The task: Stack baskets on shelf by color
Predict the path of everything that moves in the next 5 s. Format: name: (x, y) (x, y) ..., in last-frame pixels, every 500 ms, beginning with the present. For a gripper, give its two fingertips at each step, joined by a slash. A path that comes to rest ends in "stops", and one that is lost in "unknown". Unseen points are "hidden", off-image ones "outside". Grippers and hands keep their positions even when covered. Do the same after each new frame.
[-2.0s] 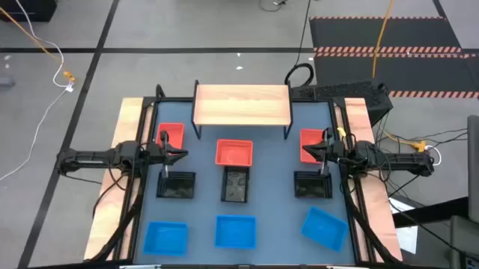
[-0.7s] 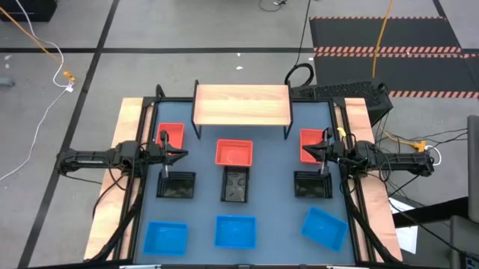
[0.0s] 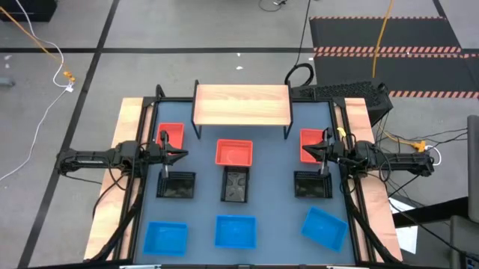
robot's left gripper: (188, 152)/(188, 154) (188, 152)/(188, 154) (188, 152)/(188, 154) (188, 152)/(188, 154) (188, 152)/(188, 154) (186, 149)/(186, 151) (185, 148)/(185, 149) (183, 144)/(183, 146) (190, 152)/(190, 153) (195, 152)/(195, 153) (197, 151)/(198, 152)
robot's right gripper: (303, 147)/(303, 147) (303, 147)/(303, 147) (301, 149)/(301, 149) (303, 144)/(303, 142) (319, 116)/(322, 113) (315, 109)/(318, 107) (308, 114)/(311, 111) (295, 129)/(296, 126) (290, 137)/(291, 134) (292, 134)/(293, 131) (298, 135)/(301, 131)

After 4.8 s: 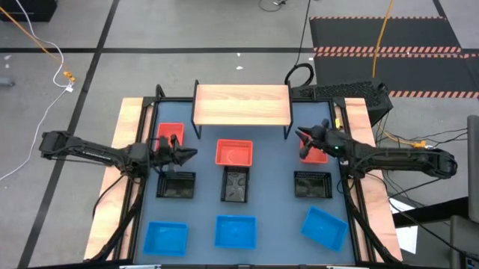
red plastic basket: (314, 146) (314, 146) (314, 146) (314, 146) (314, 146) (319, 141) (324, 115) (307, 84) (278, 93) (277, 98) (277, 99)
robot's left gripper: (197, 151)/(197, 152) (196, 148)/(196, 150) (197, 150)/(197, 151) (195, 145)/(195, 146) (195, 145)/(195, 146) (193, 139)/(194, 141) (194, 139)/(194, 141) (191, 137)/(192, 138) (195, 142)/(196, 143) stops
robot's right gripper: (295, 130)/(297, 128) (293, 147)/(295, 140) (296, 165)/(297, 157) (299, 157)/(301, 150) (306, 163)/(308, 156) (310, 162)/(310, 161) (319, 128)/(319, 128) (291, 100)/(291, 100) (272, 113)/(272, 113) (271, 115)/(272, 112) (270, 112)/(271, 105)

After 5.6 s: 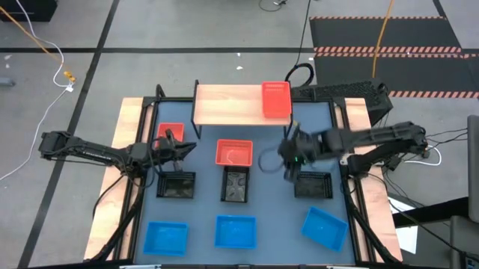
black plastic basket: (313, 185) (313, 185) (313, 185) (314, 179) (294, 144) (274, 108) (257, 81) (253, 88) (249, 94) (247, 95) (245, 95)
robot's right gripper: (282, 162)/(284, 155) (294, 178)/(300, 174) (288, 184)/(294, 180) (294, 187)/(295, 187) (302, 155)/(303, 155) (296, 101)/(296, 101) (255, 106)/(255, 106) (243, 108)/(243, 107) (245, 111)/(245, 110) stops

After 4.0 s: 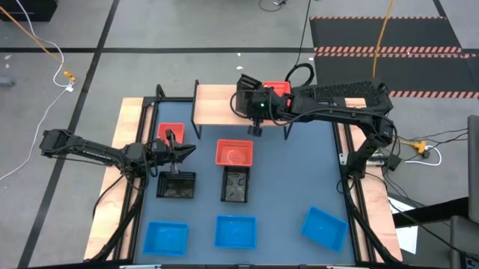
robot's right gripper: (245, 111)/(245, 110) (245, 112)/(246, 108) (245, 113)/(245, 107) (246, 111)/(247, 104) (241, 107)/(242, 99) (244, 108)/(245, 99) (245, 106)/(245, 103) (243, 113)/(243, 112) (247, 113)/(247, 112) (246, 112)/(246, 111) (245, 115)/(246, 107)

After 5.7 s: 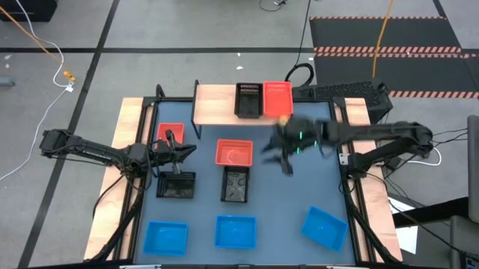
blue plastic basket: (325, 229) (325, 229) (325, 229) (325, 229) (329, 228) (325, 218) (294, 199) (257, 165) (228, 114) (219, 88) (220, 91)
robot's left gripper: (196, 147)/(196, 148) (195, 148)/(195, 150) (212, 161)/(212, 163) (226, 139)/(226, 141) (225, 132)/(225, 134) (225, 134)/(226, 135) (225, 138)/(225, 139) (224, 142)/(224, 143) (208, 130)/(209, 131) (196, 124)/(197, 125) (196, 124)/(197, 125)
robot's right gripper: (261, 162)/(259, 154) (280, 192)/(281, 186) (292, 212)/(297, 209) (303, 220)/(311, 221) (306, 215)/(314, 215) (303, 221)/(304, 220) (280, 202)/(280, 202) (256, 183)/(256, 183) (224, 129)/(224, 129) (211, 105)/(211, 105) (212, 107)/(213, 106)

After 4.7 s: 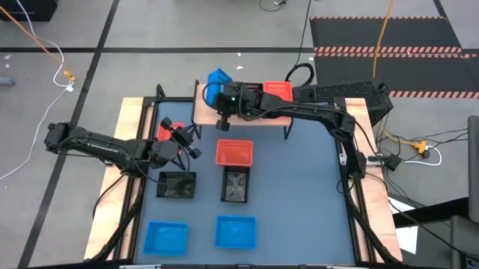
blue plastic basket: (220, 89) (221, 93) (220, 96) (217, 98) (213, 99) (213, 95) (213, 95) (213, 95) (213, 95) (213, 98) (213, 100)
robot's right gripper: (212, 106)/(212, 106) (213, 109)/(213, 107) (213, 115)/(213, 111) (214, 109)/(215, 105) (217, 111)/(217, 107) (215, 117)/(215, 112) (214, 98)/(215, 88) (217, 101)/(217, 92) (217, 111)/(217, 101) (217, 113)/(217, 107) (209, 119)/(209, 113)

